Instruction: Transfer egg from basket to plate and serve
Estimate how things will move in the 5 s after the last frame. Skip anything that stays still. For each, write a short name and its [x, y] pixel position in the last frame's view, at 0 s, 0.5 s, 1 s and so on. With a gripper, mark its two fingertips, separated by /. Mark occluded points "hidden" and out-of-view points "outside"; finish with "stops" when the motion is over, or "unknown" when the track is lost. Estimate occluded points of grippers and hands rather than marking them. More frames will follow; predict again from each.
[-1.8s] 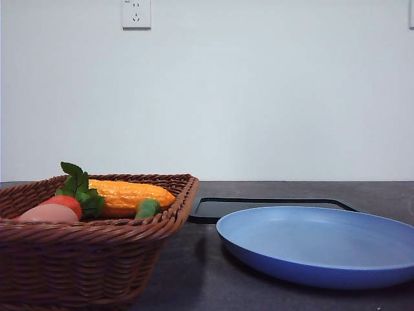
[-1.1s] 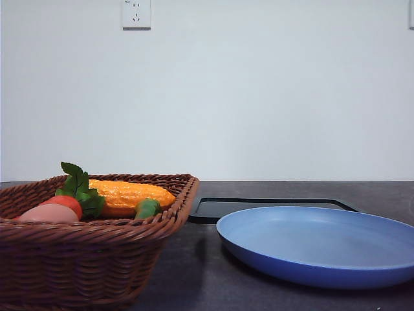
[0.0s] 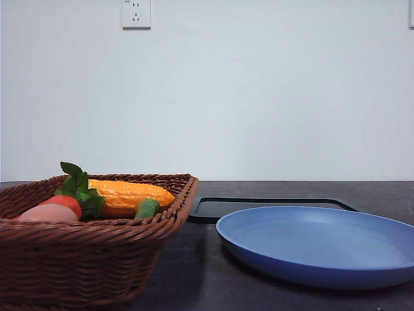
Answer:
brown egg: [48, 219] [48, 219] [48, 219] [48, 219] [48, 219] [48, 219] [48, 219] [47, 219] [46, 219] [68, 182] [149, 73]
blue plate: [323, 246] [323, 246] [323, 246] [323, 246] [324, 245] [332, 222] [340, 168] [339, 132] [339, 129] [333, 126] [314, 125]
robot's left gripper: outside [20, 91]/[26, 83] [20, 102]/[40, 77] [20, 102]/[41, 76] [20, 102]/[41, 76] [32, 101]/[53, 72] [60, 118]/[86, 103] [54, 201]/[82, 202] [51, 237]/[74, 241] [55, 225]/[72, 227] [159, 74]/[175, 66]
robot's right gripper: outside outside outside [403, 232]/outside [400, 248]/[400, 248] [407, 207]/[407, 207] outside outside outside outside [391, 112]/[391, 112]

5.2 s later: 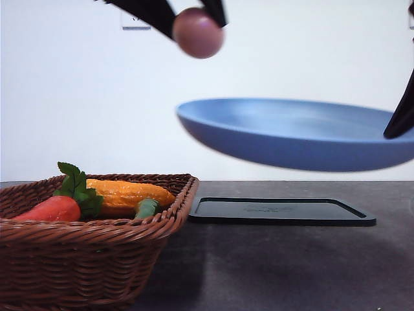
brown egg: [198, 33] [248, 75] [260, 121] [298, 140] [331, 135] [275, 152] [256, 192] [257, 196] [264, 196] [259, 196] [264, 196]
blue plate: [303, 134] [277, 144] [277, 151] [273, 165] [272, 153] [287, 156] [276, 193] [279, 198] stops
robot's left gripper: [203, 41]/[220, 29] [257, 79]/[278, 68] [267, 128]/[295, 119] [253, 112]/[287, 103] [149, 22]/[174, 13] outside outside outside outside outside outside
robot's right gripper: [377, 128]/[377, 128] [352, 141]/[352, 141] [353, 142]/[353, 142] [352, 157]/[352, 157] [338, 151]/[338, 151] [338, 154]/[338, 154] [322, 192]/[322, 192] [327, 201]/[327, 201] [329, 202]/[342, 208] [345, 116]/[350, 118] [328, 16]/[328, 16]

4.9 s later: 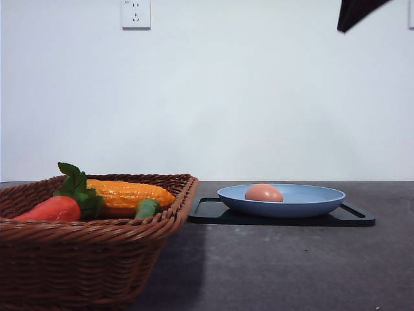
robot's right gripper: [332, 30]/[332, 30] outside [376, 50]/[376, 50] [376, 49]/[376, 49] [376, 49]/[376, 49] [376, 49]/[376, 49] [376, 49]/[376, 49] [376, 49]/[376, 49] outside outside outside

